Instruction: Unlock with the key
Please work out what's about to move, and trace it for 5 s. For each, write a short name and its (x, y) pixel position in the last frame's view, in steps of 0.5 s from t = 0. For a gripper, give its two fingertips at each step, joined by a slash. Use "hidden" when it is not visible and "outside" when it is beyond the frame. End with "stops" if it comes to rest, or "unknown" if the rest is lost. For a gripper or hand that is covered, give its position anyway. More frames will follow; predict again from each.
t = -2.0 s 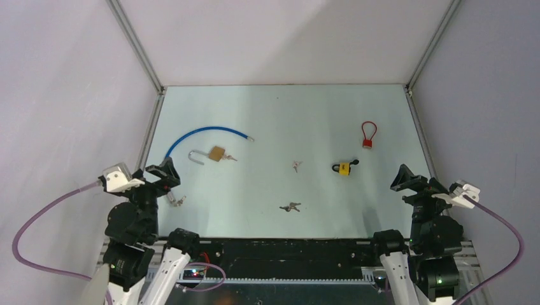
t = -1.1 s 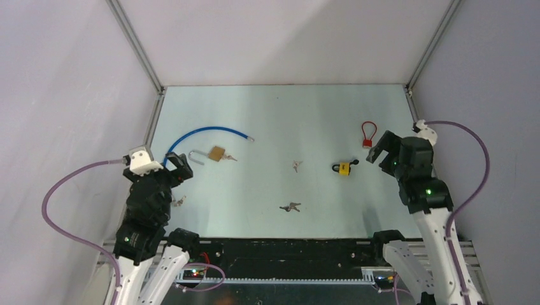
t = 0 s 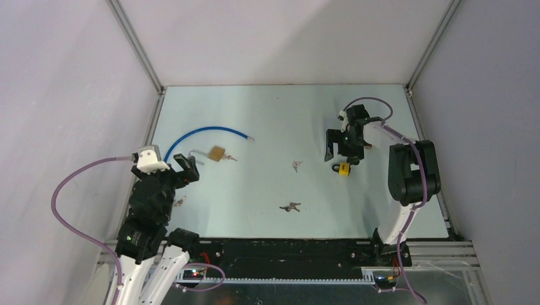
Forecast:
yellow padlock: (343, 169) (341, 175) (337, 176) (310, 175) (294, 178) (278, 181) (271, 181) stops
bunch of dark metal keys: (290, 207) (290, 207) (290, 207) (290, 207) (290, 207) (290, 207) (290, 207) (292, 210) (297, 213) (293, 209) (280, 196)
robot's left gripper: (165, 163)/(192, 156) (166, 163)/(192, 156) (166, 163)/(193, 156) (176, 162)/(202, 156) (184, 162)/(209, 158) (188, 162)/(213, 159) (197, 163)/(221, 162) (203, 164)/(226, 164) (213, 168)/(234, 166) (239, 179)/(256, 175) (259, 185)/(274, 180)
robot's right gripper: (326, 160)/(346, 162) (325, 174)/(347, 174) (332, 179)/(343, 178) (303, 178)/(315, 174) (268, 187)/(279, 181) (266, 188)/(286, 176) (280, 202)/(290, 194) (284, 212)/(292, 205) (291, 211)/(291, 211) (287, 207)/(287, 207) (281, 196)/(281, 196)

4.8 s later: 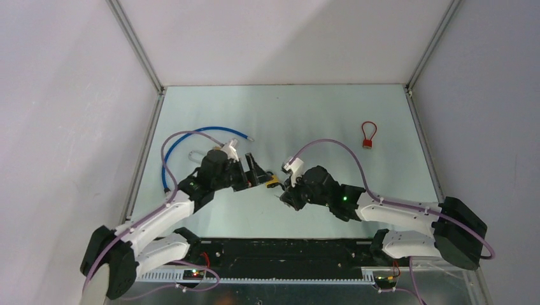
bunch of dark metal keys: (281, 197) (279, 192) (277, 189) (275, 183) (267, 164) (261, 144) (271, 144) (276, 144) (280, 146) (282, 147) (285, 148)
robot's left gripper: (255, 182)/(271, 177) (264, 187)/(277, 181) (274, 187)/(282, 182) (279, 180)/(279, 180) (264, 157)/(264, 157) (261, 132)/(261, 132) (270, 127)/(270, 127) (277, 130)/(277, 130) (279, 131)/(279, 131) (280, 132)/(280, 132) (270, 128)/(279, 137)
robot's right gripper: (281, 197)/(281, 197) (281, 192)/(281, 192) (279, 190)/(279, 190) (277, 193)/(281, 188) (280, 177)/(299, 166) (289, 147)/(301, 139) (284, 144)/(287, 137) (281, 139)/(282, 134) (280, 140)/(280, 137) (278, 141)/(278, 141) (282, 142)/(282, 142)

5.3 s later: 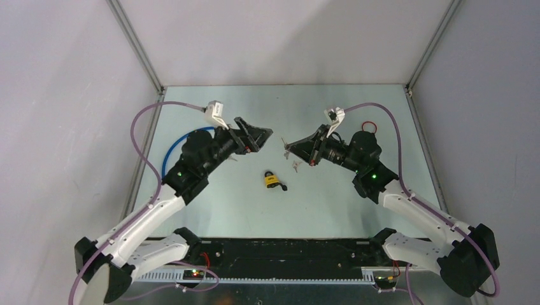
yellow padlock: (271, 179) (271, 179) (271, 179) (271, 179) (271, 180) (270, 182) (268, 180) (268, 181) (269, 176) (271, 166) (271, 164)
bunch of dark metal keys: (286, 149) (292, 161) (293, 165) (296, 168) (298, 169) (298, 170) (296, 174) (296, 174) (290, 181) (283, 187) (281, 182)
robot's left gripper: (253, 131)/(270, 129) (237, 169)/(256, 160) (250, 168)/(272, 163) (259, 174)/(278, 171) (266, 175)/(272, 174) (265, 176)/(271, 175) (256, 179)/(273, 173) (261, 181)/(273, 177) (265, 176)/(273, 172) (266, 165)/(275, 160) (267, 164)/(276, 158)
robot's right gripper: (287, 146)/(287, 146) (292, 159)/(292, 159) (294, 163)/(294, 163) (299, 165)/(299, 165) (300, 166)/(300, 166) (299, 168)/(299, 168) (297, 171)/(297, 171) (297, 171)/(297, 171) (291, 179)/(291, 179) (282, 186)/(282, 186) (280, 180)/(280, 180)

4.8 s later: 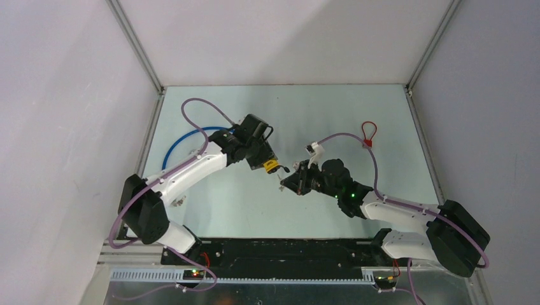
robot's right gripper: (281, 182)/(281, 182) (280, 178)/(280, 178) (281, 176)/(281, 176) (282, 175)/(282, 175) (286, 173)/(286, 173) (289, 173)/(289, 173) (287, 173)/(287, 173) (289, 174)/(289, 174) (288, 173)/(288, 173) stops

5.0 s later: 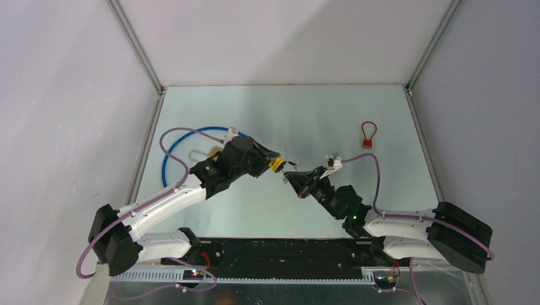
yellow padlock: (275, 163) (278, 162) (281, 161) (279, 156) (277, 152) (276, 151) (274, 152) (275, 153) (278, 156) stops
bunch of dark metal keys: (285, 177) (286, 174) (288, 170) (285, 166) (283, 165) (280, 165) (278, 167) (278, 169) (281, 173) hidden (286, 176)
robot's left gripper: (273, 162)/(278, 155) (274, 160)/(280, 153) (277, 159)/(283, 153) (276, 155)/(281, 148) (275, 148)/(281, 143) (272, 150)/(278, 146) (271, 149)/(277, 146) (270, 151)/(277, 148) (274, 156)/(281, 152) (260, 150)/(273, 143) (267, 152)/(277, 147)
robot's right gripper: (286, 172)/(286, 172) (287, 169)/(287, 169) (288, 165)/(288, 165) (286, 160)/(286, 160) (283, 156)/(283, 156) (280, 160)/(279, 161) (283, 165)/(288, 161) (277, 170)/(288, 159) (274, 161)/(281, 155) (278, 161)/(282, 158) (280, 160)/(283, 158)

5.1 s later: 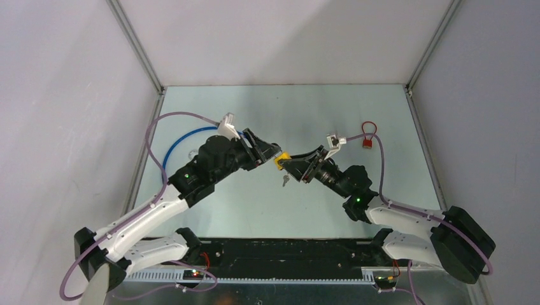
yellow padlock: (281, 158) (279, 162) (276, 170) (274, 178) (273, 178) (273, 174) (268, 172) (260, 169) (249, 172) (239, 178) (232, 180)
bunch of dark metal keys: (286, 176) (285, 175) hidden hidden hidden hidden hidden (266, 184) (255, 187) (246, 192) (239, 192)
robot's left gripper: (269, 153)/(278, 147) (275, 152)/(279, 150) (269, 162)/(273, 160) (271, 170)/(271, 170) (270, 172)/(273, 170) (265, 174)/(279, 164) (275, 170)/(276, 169) (259, 159)/(259, 159) (238, 164)/(238, 164) (223, 182)/(223, 182) (232, 168)/(232, 168)
robot's right gripper: (280, 160)/(282, 158) (278, 163)/(280, 160) (274, 174)/(278, 169) (274, 185)/(278, 179) (269, 184)/(271, 180) (269, 177)/(273, 172) (266, 182)/(271, 177) (261, 194)/(274, 176) (284, 188)/(304, 168) (299, 184)/(321, 168) (306, 185)/(328, 170)

